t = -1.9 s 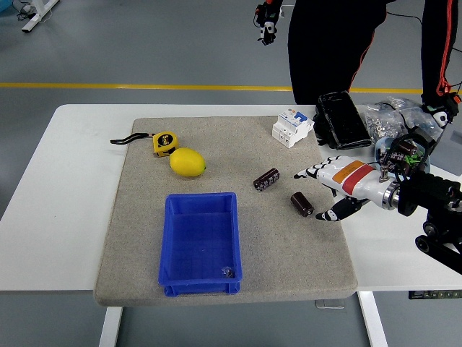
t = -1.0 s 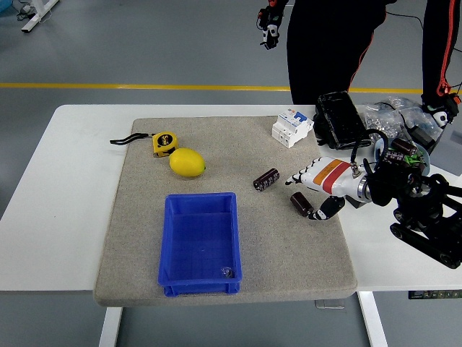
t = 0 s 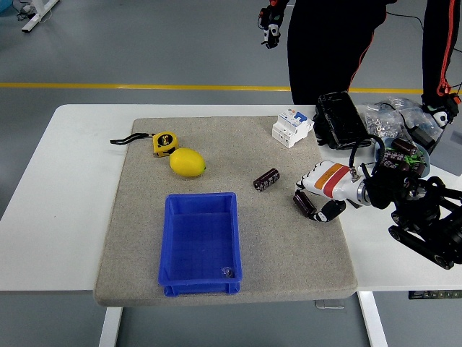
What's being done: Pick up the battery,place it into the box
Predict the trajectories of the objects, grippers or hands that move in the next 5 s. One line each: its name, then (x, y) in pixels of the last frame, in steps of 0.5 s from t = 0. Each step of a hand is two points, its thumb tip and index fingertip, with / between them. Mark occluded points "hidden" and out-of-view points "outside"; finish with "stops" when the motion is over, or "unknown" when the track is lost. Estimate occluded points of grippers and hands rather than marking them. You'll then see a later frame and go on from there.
dark cylindrical battery: (305, 205) (305, 206) (304, 202) (263, 190) (215, 218) (212, 238) (214, 243) stops
white robot hand: (312, 217)/(297, 192) (311, 218)/(297, 194) (310, 214)/(296, 189) (269, 205)/(256, 178) (224, 231)/(204, 204) (222, 239)/(195, 212) (224, 215)/(193, 177) (275, 181)/(258, 148) (285, 189)/(272, 161) (282, 187)/(269, 162) (277, 189)/(265, 166)
gloved human hand on the left: (279, 35)/(271, 48) (281, 35)/(272, 48) (282, 36)/(274, 48) (283, 36)/(274, 48) (286, 43)/(278, 55) (286, 51)/(277, 61) (315, 59)/(305, 69) (292, 75)/(283, 84) (283, 75)/(274, 84) (280, 75)/(271, 85) (256, 59)/(243, 66)
gloved human hand on the right: (426, 111)/(439, 127) (426, 111)/(439, 127) (426, 111)/(439, 127) (427, 111)/(440, 127) (444, 103)/(455, 118) (406, 96)/(414, 103) (440, 82)/(445, 87) (414, 94)/(419, 100) (401, 93)/(408, 100) (397, 95)/(404, 103) (401, 95)/(408, 103)

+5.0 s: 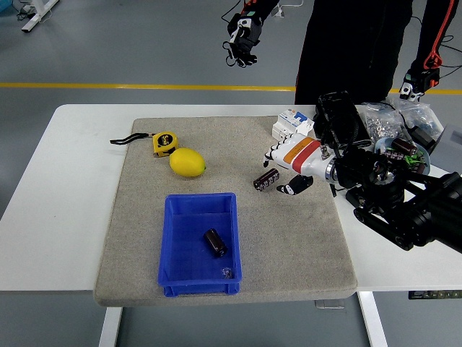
dark cylindrical battery: (266, 179) (268, 181) (278, 190) (291, 202) (298, 208) (297, 207) (296, 207) (296, 207) (296, 208) (300, 210) (303, 211)
white robot hand: (277, 189)/(265, 166) (284, 179)/(273, 156) (297, 180)/(287, 157) (299, 185)/(288, 163) (305, 192)/(291, 170) (306, 202)/(289, 180) (301, 211)/(285, 190) (298, 215)/(285, 197) (295, 219)/(286, 204) (296, 222)/(289, 208) (296, 221)/(292, 211)
gloved human hand on the left: (256, 59)/(243, 66) (272, 163)/(260, 179) (274, 176)/(266, 192) (264, 171)/(256, 184) (224, 112)/(219, 119) (231, 67)/(227, 74) (284, 61)/(277, 70) (307, 60)/(299, 70) (311, 62)/(302, 72) stops
gloved human hand on the right: (401, 95)/(408, 103) (396, 56)/(403, 64) (366, 59)/(373, 67) (365, 56)/(369, 63) (378, 66)/(382, 73) (393, 83)/(392, 90) (410, 88)/(412, 95) (417, 89)/(420, 96) (418, 90)/(422, 97) stops

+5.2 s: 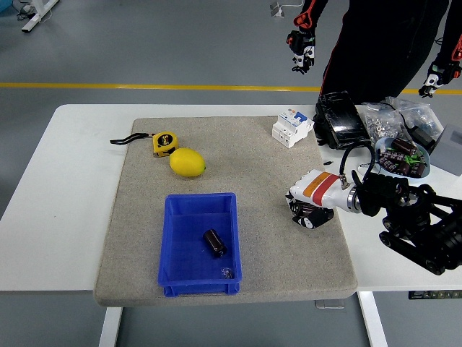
dark cylindrical battery: (304, 211) (303, 210) (300, 210) (300, 208) (300, 208) (300, 208) (302, 210) (300, 205) (294, 201) (269, 195) (224, 211)
white robot hand: (295, 220)/(294, 212) (295, 217)/(293, 209) (282, 216)/(280, 208) (294, 211)/(283, 197) (307, 222)/(292, 196) (302, 218)/(295, 200) (300, 218)/(297, 205) (298, 213)/(296, 200) (292, 208)/(289, 195) (267, 204)/(264, 189) (228, 221)/(218, 204)
gloved human hand on the left: (313, 64)/(304, 73) (313, 64)/(305, 73) (312, 64)/(302, 73) (311, 63)/(302, 72) (314, 61)/(305, 70) (309, 57)/(300, 66) (280, 55)/(274, 64) (275, 49)/(270, 57) (272, 49)/(266, 56) (275, 50)/(269, 58) (275, 52)/(269, 59)
gloved human hand on the right: (422, 90)/(425, 97) (423, 91)/(427, 98) (421, 91)/(424, 98) (420, 92)/(424, 99) (421, 89)/(424, 96) (419, 81)/(422, 87) (388, 73)/(393, 80) (378, 66)/(382, 73) stops

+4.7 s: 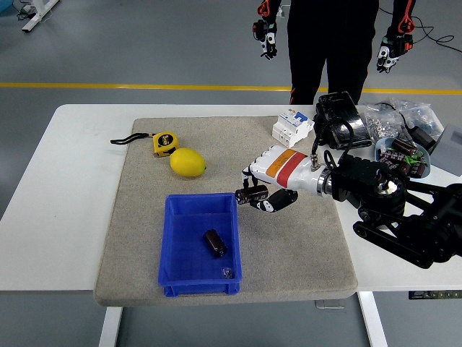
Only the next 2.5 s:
dark cylindrical battery: (251, 194) (206, 221) (183, 244) (183, 244) (185, 243) (193, 243)
white robot hand: (250, 203)/(246, 188) (214, 233)/(199, 215) (212, 233)/(170, 190) (247, 195)/(228, 152) (287, 159)/(286, 122) (332, 132)/(338, 120)
gloved human hand on the left: (276, 51)/(270, 59) (275, 52)/(269, 60) (270, 51)/(263, 59) (238, 34)/(225, 35) (216, 63)/(199, 63) (230, 234)/(219, 250)
gloved human hand on the right: (378, 66)/(382, 72) (375, 67)/(380, 74) (369, 68)/(374, 75) (378, 82)/(382, 90) (375, 86)/(378, 94) (335, 54)/(336, 61)

